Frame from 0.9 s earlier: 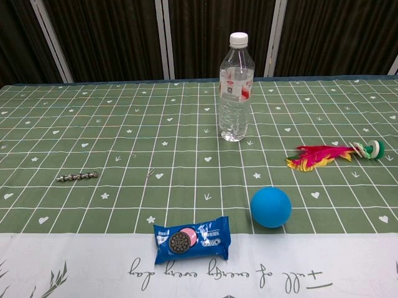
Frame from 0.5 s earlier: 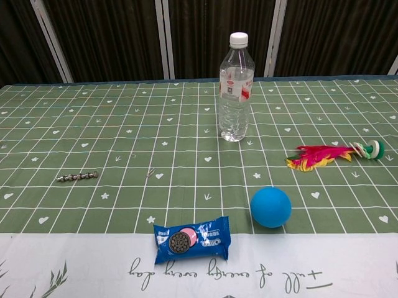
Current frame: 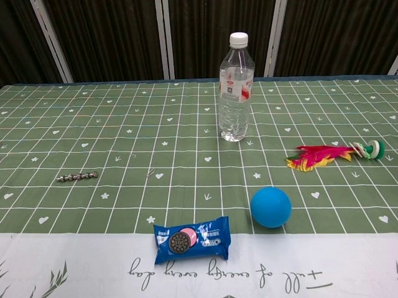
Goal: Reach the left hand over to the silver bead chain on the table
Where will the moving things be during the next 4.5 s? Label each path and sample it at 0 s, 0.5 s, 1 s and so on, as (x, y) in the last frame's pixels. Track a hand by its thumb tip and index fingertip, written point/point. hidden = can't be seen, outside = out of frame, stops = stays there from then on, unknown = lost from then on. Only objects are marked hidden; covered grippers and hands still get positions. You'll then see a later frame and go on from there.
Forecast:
silver bead chain: (77, 177) (77, 177) (77, 177) (77, 177) (78, 175) (80, 175) (78, 167) (86, 137) (112, 136) (134, 143)
left robot hand: outside (0, 160)/(7, 139) (44, 176)/(45, 162) (55, 177)/(55, 172) (59, 182)/(60, 176) (62, 183)/(62, 177) (60, 167)/(60, 161) (70, 130)/(71, 125) (98, 127)/(99, 122) (120, 134)/(122, 129)

